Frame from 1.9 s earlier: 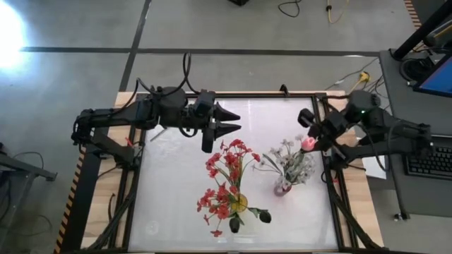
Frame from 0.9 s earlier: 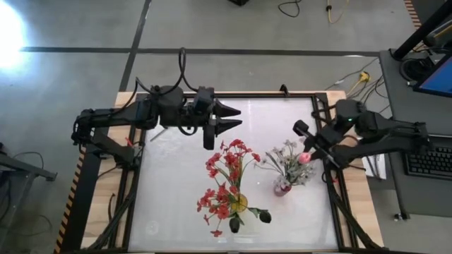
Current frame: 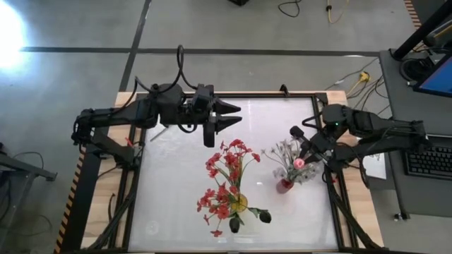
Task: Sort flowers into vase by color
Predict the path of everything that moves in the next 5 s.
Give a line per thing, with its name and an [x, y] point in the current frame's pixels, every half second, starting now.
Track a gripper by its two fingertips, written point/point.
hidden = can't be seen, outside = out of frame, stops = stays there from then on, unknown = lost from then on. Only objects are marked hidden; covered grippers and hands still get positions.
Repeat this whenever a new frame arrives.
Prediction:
pink tulip: [179, 119] [179, 119] [179, 119] [179, 119] [179, 119] [179, 119] [179, 119] [179, 119] [180, 117] [183, 114] [186, 111]
white flower bunch: [294, 162] [297, 159] [299, 159] stops
robot's left gripper: [241, 110]/[242, 118] [242, 109]/[243, 116] [243, 109]/[244, 117] [242, 108]/[244, 116] [242, 108]/[244, 116] [236, 114]/[238, 121] [214, 113]/[218, 119] [187, 110]/[192, 114] [180, 111]/[187, 114] [182, 116]/[187, 119] [190, 107]/[190, 107]
robot's right gripper: [294, 168]/[294, 168] [292, 168]/[292, 168] [294, 167]/[292, 164] [301, 167]/[294, 160] [302, 169]/[296, 162] [308, 167]/[300, 156] [314, 156]/[304, 141] [315, 140]/[310, 124] [302, 129]/[303, 115] [280, 127]/[281, 116] [275, 122]/[277, 111]

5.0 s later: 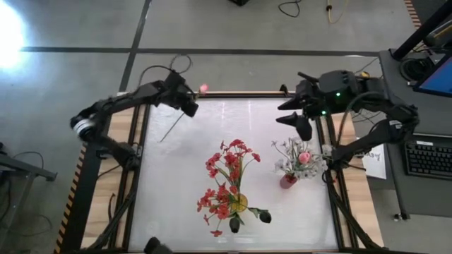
pink tulip: [186, 111] [204, 100] [222, 89] [241, 86] [247, 91] [262, 85] [294, 99] [325, 112] [357, 126] [350, 130] [334, 138]
robot's left gripper: [190, 107]/[190, 107] [202, 88]/[202, 88] [224, 91]/[224, 91] [245, 89]/[245, 89] [251, 94]/[251, 94] [234, 93]/[236, 103] [231, 99]/[232, 111] [234, 92]/[236, 104] [239, 91]/[241, 102] [240, 89]/[243, 99] [240, 88]/[243, 98]
robot's right gripper: [275, 122]/[277, 111] [256, 119]/[257, 108] [235, 116]/[236, 104] [239, 100]/[242, 89] [240, 102]/[241, 98] [253, 94]/[253, 94] [303, 112]/[303, 112] [336, 131]/[336, 131] [326, 138]/[326, 138] [319, 142]/[319, 142] [304, 151]/[304, 151]

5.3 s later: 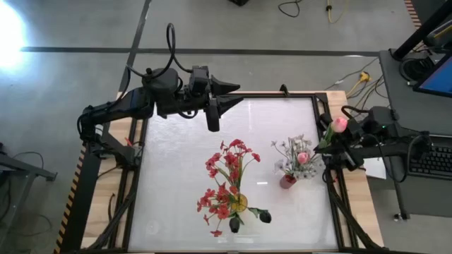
pink tulip: [326, 140] [352, 137] [370, 136] [354, 145] [340, 147] [327, 149] [326, 152] [328, 151] [320, 154] [311, 156] [303, 159]
robot's left gripper: [240, 88]/[243, 98] [240, 88]/[243, 98] [243, 90]/[246, 100] [250, 100]/[254, 110] stops
robot's right gripper: [303, 154]/[303, 154] [336, 144]/[336, 144] [342, 148]/[342, 148] [331, 157]/[331, 157] [316, 155]/[316, 155] [306, 159]/[306, 159] [305, 161]/[305, 161] [307, 161]/[307, 161] [304, 164]/[304, 164] [294, 166]/[294, 166] [292, 166]/[292, 166]

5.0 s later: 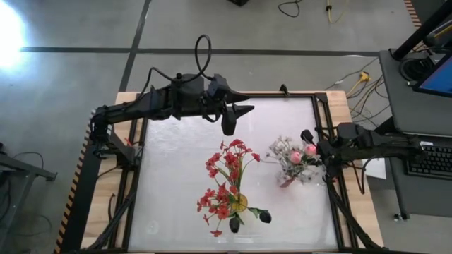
robot's left gripper: [250, 98]/[253, 107] [245, 93]/[248, 102] [245, 93]/[248, 103] [245, 93]/[248, 103] [242, 95]/[245, 104] [232, 97]/[234, 107] [217, 104]/[219, 113] [192, 106]/[196, 112] [195, 114]/[199, 120] [194, 124]/[197, 130] [181, 119]/[184, 125]
robot's right gripper: [292, 166]/[292, 166] [291, 165]/[291, 165] [294, 165]/[291, 161] [299, 161]/[296, 156] [304, 165]/[300, 156] [323, 157]/[319, 148] [323, 132]/[320, 123] [320, 134]/[318, 123] [325, 130]/[324, 120] [312, 131]/[312, 121] [302, 135]/[302, 127]

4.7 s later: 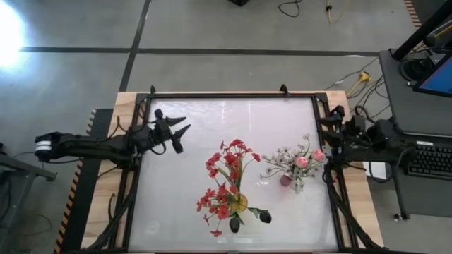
robot's left gripper: [187, 119]/[191, 125] [176, 120]/[180, 126] [168, 122]/[172, 128] [168, 122]/[172, 129] [169, 124]/[172, 130] [173, 132]/[175, 138] [174, 135]/[175, 142] [175, 137]/[175, 145] [175, 140]/[175, 147] [175, 140]/[175, 147] [178, 134]/[179, 141]
robot's right gripper: [310, 131]/[310, 122] [299, 138]/[299, 129] [305, 131]/[305, 122] [334, 94]/[341, 94] [318, 111]/[323, 113] [297, 123]/[303, 121] [289, 137]/[293, 131] [285, 149]/[286, 141] [284, 155]/[283, 147] stops

